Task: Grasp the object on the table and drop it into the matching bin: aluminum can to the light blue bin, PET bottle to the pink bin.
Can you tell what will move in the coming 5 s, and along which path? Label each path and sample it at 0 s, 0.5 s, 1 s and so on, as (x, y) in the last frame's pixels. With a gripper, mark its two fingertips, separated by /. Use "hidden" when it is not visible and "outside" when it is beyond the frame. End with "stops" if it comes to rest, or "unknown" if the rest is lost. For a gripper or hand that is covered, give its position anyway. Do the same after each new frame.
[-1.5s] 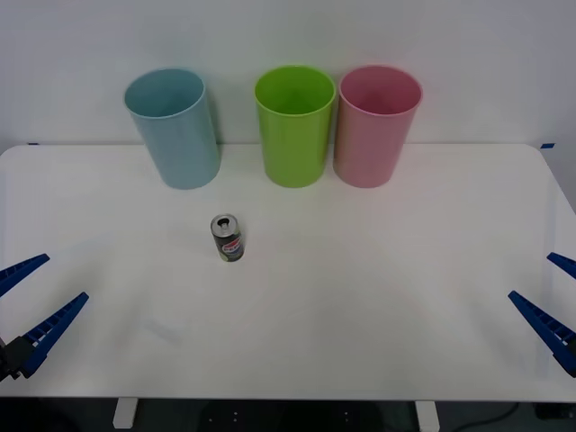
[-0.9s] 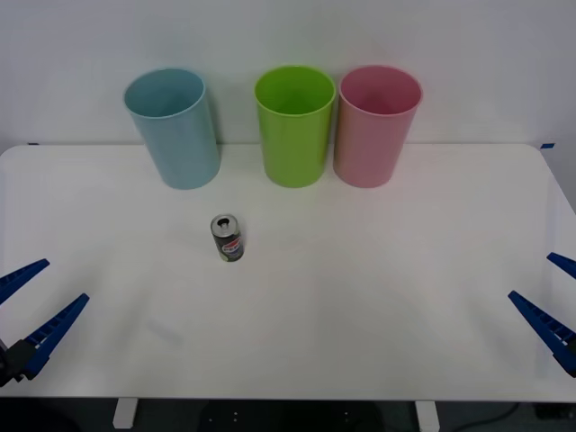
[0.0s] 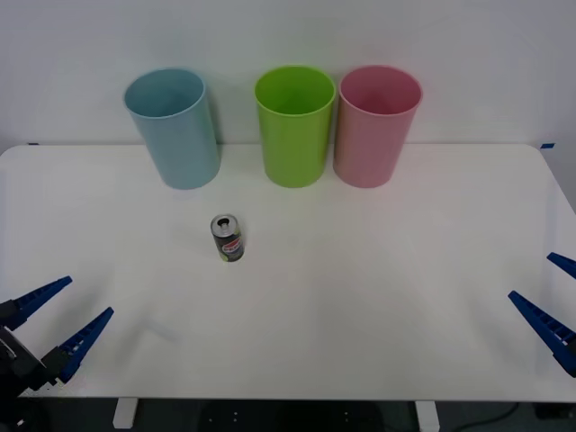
black aluminum soda can: (228, 238) (228, 238) (228, 238) (228, 238) (228, 238) (228, 238) (228, 238) (228, 238) (227, 236) (217, 221) (204, 200)
robot's left gripper: (106, 308)/(67, 281) (136, 294)/(101, 268) (170, 277)/(136, 252) (203, 267)/(167, 242) (227, 258)/(190, 235) (239, 250)/(203, 228) (247, 241)/(211, 220) (250, 241)/(217, 220) (238, 232)/(231, 228) (237, 226)/(235, 224) (219, 202)/(216, 201)

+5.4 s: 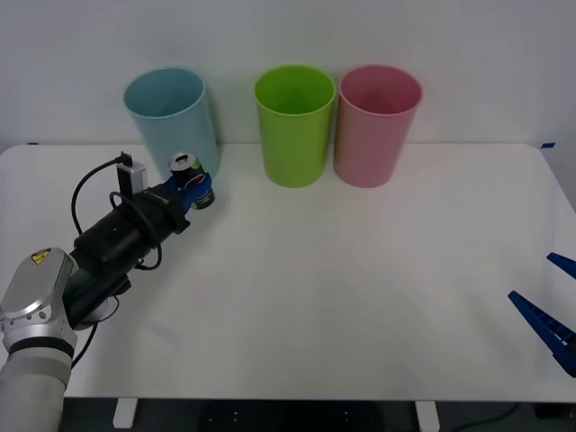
black aluminum soda can: (192, 180) (177, 144) (155, 95) (131, 56) (124, 39) (131, 33) (139, 29) (143, 29) hidden hidden hidden
robot's left gripper: (202, 171)/(200, 170) (188, 133)/(186, 133) (165, 83)/(163, 83) (138, 39)/(135, 39) (134, 30)/(131, 30) (139, 26)/(136, 25) (149, 24)/(145, 24) (169, 26)/(131, 20) (184, 26)/(135, 21) (207, 31)/(163, 27) (186, 67)/(145, 58)

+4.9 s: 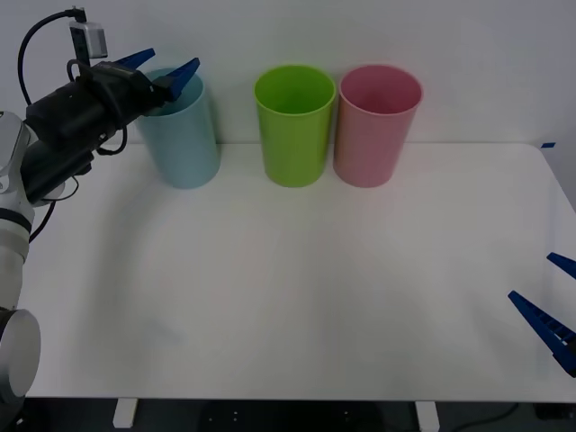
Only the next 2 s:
robot's left gripper: (191, 61)/(150, 53) (151, 108)/(112, 96) (118, 150)/(78, 130) (90, 190)/(51, 160) (55, 231)/(15, 197)

